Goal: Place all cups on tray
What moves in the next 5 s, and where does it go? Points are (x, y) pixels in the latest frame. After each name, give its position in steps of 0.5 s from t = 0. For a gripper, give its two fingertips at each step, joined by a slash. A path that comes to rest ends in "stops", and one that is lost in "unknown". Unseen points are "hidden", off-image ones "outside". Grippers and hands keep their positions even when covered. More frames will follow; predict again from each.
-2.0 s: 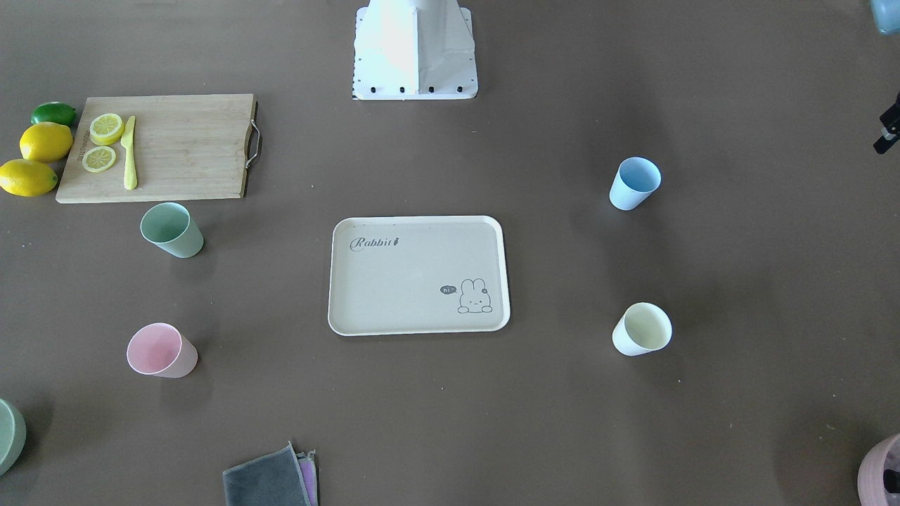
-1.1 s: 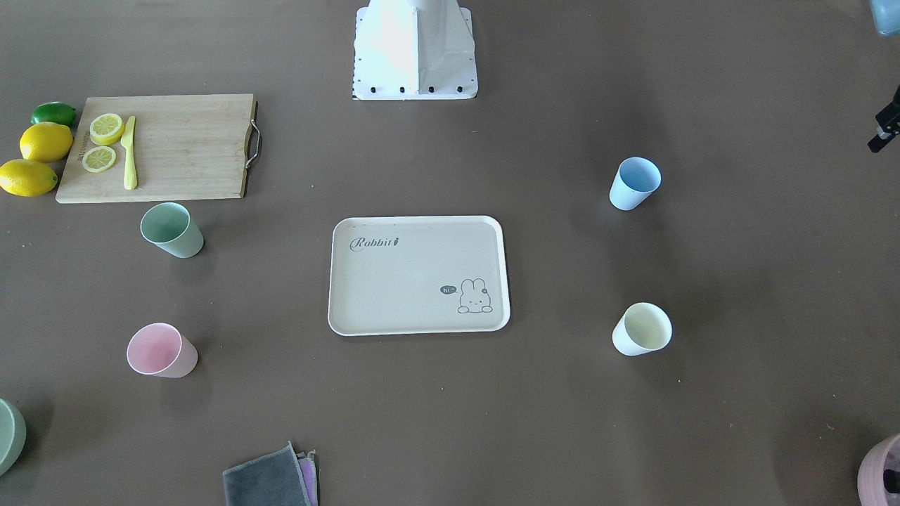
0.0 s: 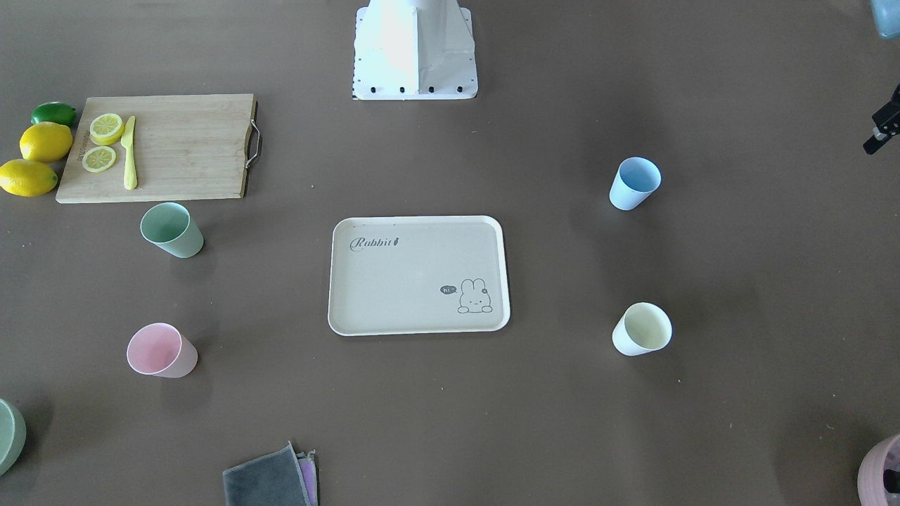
green cup: (172, 229) (172, 229) (172, 229) (172, 229) (209, 225) (251, 220) (295, 215) (337, 212) (366, 211) (367, 218) (368, 225)
blue cup: (634, 183) (634, 183) (634, 183) (634, 183) (634, 183) (634, 183) (634, 183) (634, 183) (630, 184) (570, 200) (510, 217)
robot's left gripper: outside/(869, 152) outside/(870, 155) outside/(873, 158) outside/(873, 159) outside/(870, 161) (840, 188)/(793, 186) (726, 195)/(681, 194) (676, 188)/(635, 185) (655, 189)/(633, 187) (586, 199)/(585, 199) (515, 223)/(514, 223)
robot's right gripper: outside outside (114, 208)/(64, 226) (172, 221)/(128, 235) (170, 229)/(145, 236) (190, 226)/(189, 227) (277, 219)/(275, 219) (335, 206)/(333, 206) (350, 213)/(349, 213) (354, 219)/(352, 219) (361, 223)/(337, 226)

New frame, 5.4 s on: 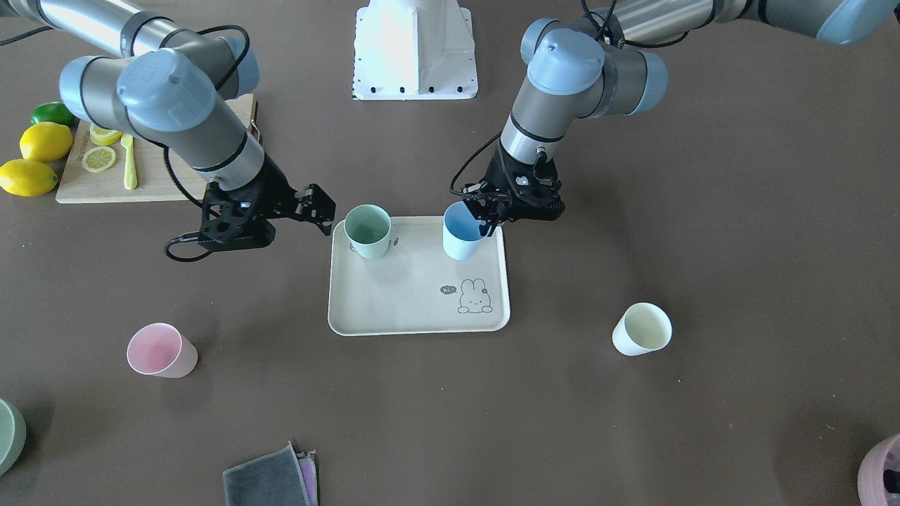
pink cup: (162, 350) (162, 350) (162, 350) (189, 337) (225, 319) (262, 301) (334, 267) (392, 241) (385, 253) (379, 263) (376, 271)
cream cup: (641, 329) (641, 329) (641, 329) (641, 329) (641, 329) (641, 329) (641, 329) (634, 329) (601, 330) (566, 327) (527, 313)
robot's left gripper: (483, 234)/(482, 234) (500, 233)/(469, 230) (610, 234)/(559, 227) (698, 225)/(646, 219) (721, 243)/(674, 240) (705, 291)/(661, 291) (692, 317)/(650, 319) (668, 318)/(644, 318) (640, 323)/(638, 323) (578, 321)/(576, 321) (511, 303)/(510, 304)
robot's right gripper: (325, 233)/(276, 237) (208, 286)/(151, 292) (154, 330)/(99, 333) (164, 347)/(113, 348) (175, 340)/(160, 340) (236, 305)/(234, 305) (340, 259)/(338, 260) (379, 238)/(377, 238) (379, 240)/(377, 240) (359, 264)/(357, 264) (366, 275)/(344, 275)

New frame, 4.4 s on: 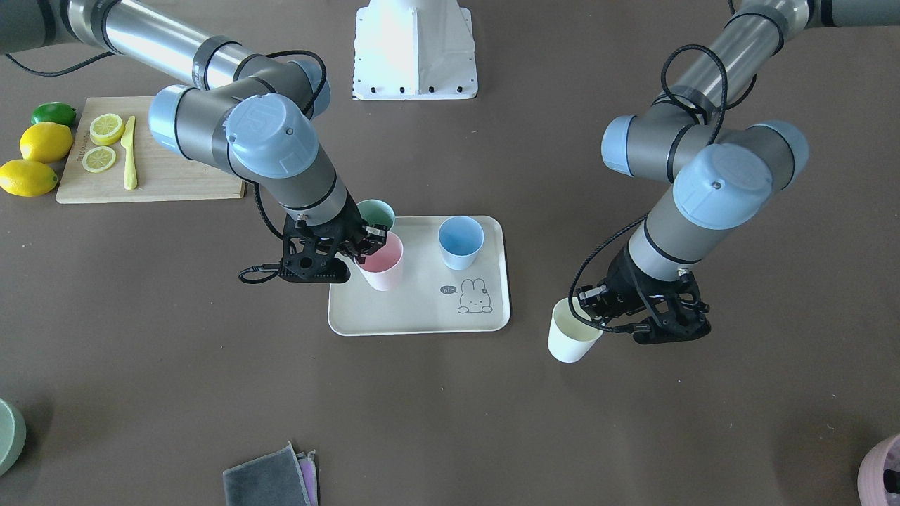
pink cup: (380, 261) (377, 269) (374, 277) stops
cream cup: (575, 330) (536, 316) (497, 302) (474, 295) stops
robot's left gripper: (595, 323)/(594, 323) (522, 308)/(521, 308) (496, 292)/(494, 292) (538, 285)/(496, 289) (607, 276)/(550, 278) (771, 252)/(710, 243) outside/(881, 191) outside/(898, 165) stops
robot's right gripper: (363, 259)/(361, 259) (361, 275)/(349, 275) (357, 270)/(311, 270) (333, 270)/(279, 271) (297, 282)/(242, 282) (141, 290)/(79, 298) outside outside outside outside outside

